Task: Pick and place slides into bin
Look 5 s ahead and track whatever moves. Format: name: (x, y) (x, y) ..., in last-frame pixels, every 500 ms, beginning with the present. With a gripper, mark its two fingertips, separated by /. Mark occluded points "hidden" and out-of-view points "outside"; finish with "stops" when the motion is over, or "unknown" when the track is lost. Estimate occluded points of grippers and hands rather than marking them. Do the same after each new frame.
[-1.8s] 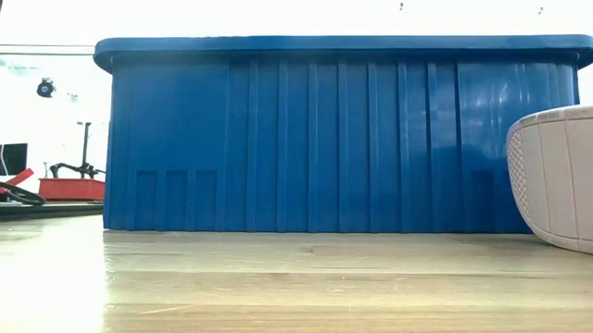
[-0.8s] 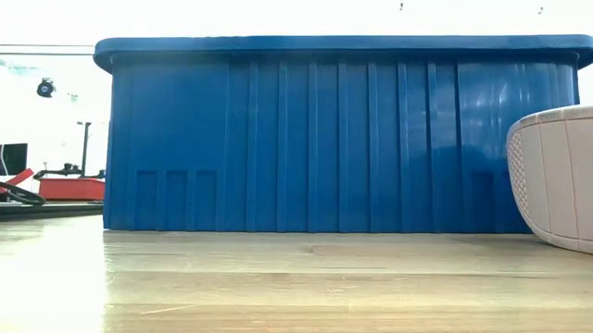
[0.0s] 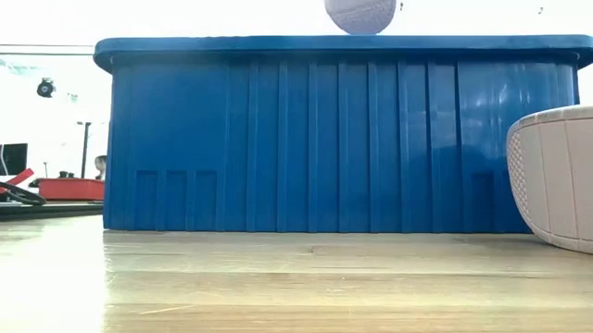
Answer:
pink slide sandal: (360, 11) (349, 12) (335, 12) (316, 12) (312, 12) (321, 19) (329, 44) hidden hidden hidden hidden
right gripper: outside outside outside outside outside outside (326, 28)/(335, 30) (335, 97)/(345, 99) (385, 139)/(395, 141) (408, 166)/(417, 168) (408, 176)/(428, 178)

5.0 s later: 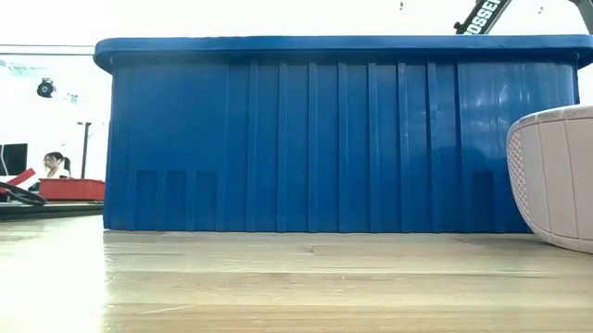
right gripper: (408, 176)/(428, 178) (380, 161)/(403, 163) (352, 125)/(376, 127) (341, 61)/(365, 63) outside outside outside outside outside outside outside

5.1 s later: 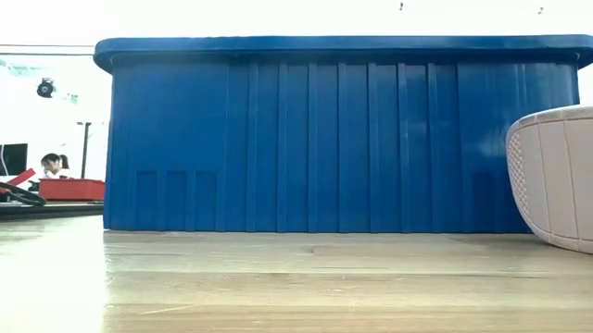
pink slide sandal: (558, 177) (558, 177) (553, 175) (506, 97) (426, 17) (339, 9) (353, 28) hidden hidden hidden hidden
right gripper: outside outside outside outside outside outside outside (338, 116)/(347, 116) (328, 154)/(337, 154) (321, 159)/(335, 159) (316, 146)/(336, 146)

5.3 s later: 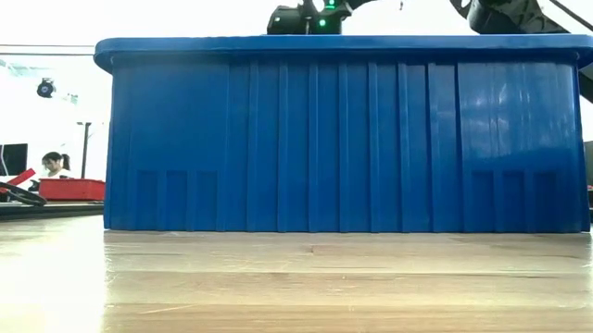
black slide sandal: hidden hidden hidden hidden hidden hidden hidden (585, 183) (588, 181) (561, 48) hidden
right gripper: (313, 139)/(337, 139) outside outside outside outside (363, 11)/(549, 43) (367, 21)/(539, 50) (372, 35)/(525, 62) (510, 5)/(520, 47) outside outside

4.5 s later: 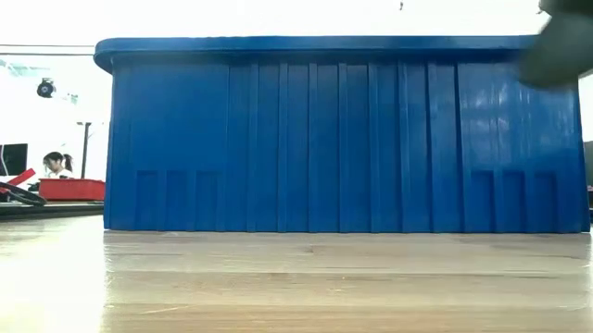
black slide sandal: (561, 48) hidden (366, 19) (368, 48) hidden hidden hidden hidden hidden hidden hidden
right gripper: outside outside outside (357, 79)/(366, 81) (409, 109)/(418, 112) (438, 137)/(449, 139) (441, 157)/(457, 159) (431, 160)/(451, 162) (413, 141)/(437, 143) outside outside

